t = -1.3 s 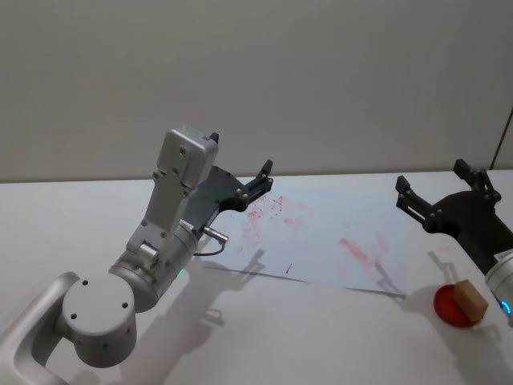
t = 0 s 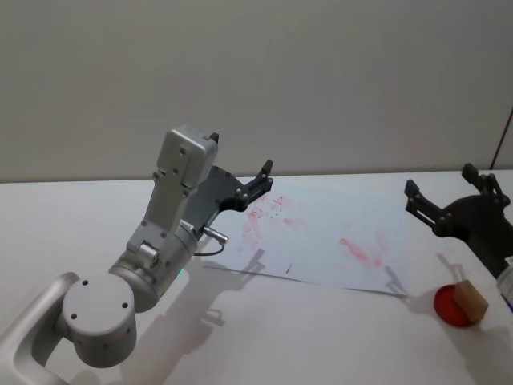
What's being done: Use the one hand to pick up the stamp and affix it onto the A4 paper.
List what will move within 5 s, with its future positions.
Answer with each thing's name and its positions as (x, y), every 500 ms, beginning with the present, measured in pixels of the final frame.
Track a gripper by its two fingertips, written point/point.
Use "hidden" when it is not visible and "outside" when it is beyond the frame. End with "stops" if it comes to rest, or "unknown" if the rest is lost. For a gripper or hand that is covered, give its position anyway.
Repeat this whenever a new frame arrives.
wooden block stamp: (471, 301) (471, 301) (471, 301) (471, 301) (471, 301) (467, 301) (462, 302) (458, 294) (422, 249) (367, 239) (339, 258)
robot's right gripper: (411, 188)/(465, 172) (443, 233)/(496, 219) (460, 288)/(511, 272) (457, 308)/(507, 288) (440, 307)/(488, 287) (439, 302)/(471, 287) (448, 297)/(459, 292) (444, 288)/(454, 283) (408, 244)/(418, 238) (352, 234)/(360, 228) (320, 254)/(328, 247)

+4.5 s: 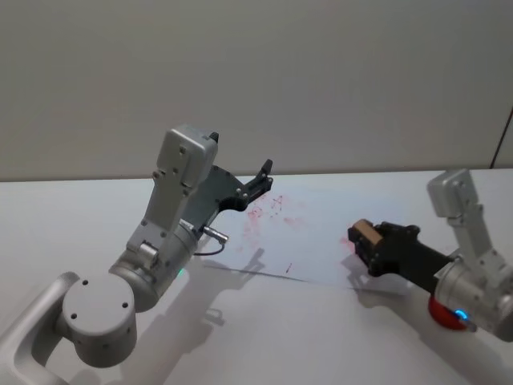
wooden block stamp: (367, 239) (339, 258) (334, 266) (329, 252) (350, 213) (393, 219) (444, 258) (464, 285) (457, 287) (450, 293) (450, 293)
robot's right gripper: (352, 234)/(360, 228) (320, 254)/(328, 247) (321, 265)/(328, 258) (315, 253)/(323, 247) (321, 192)/(330, 186) (395, 215)/(405, 210) (446, 259)/(456, 254) (449, 278)/(459, 273) (442, 282)/(452, 276) (432, 281)/(448, 272) (420, 285)/(455, 266)

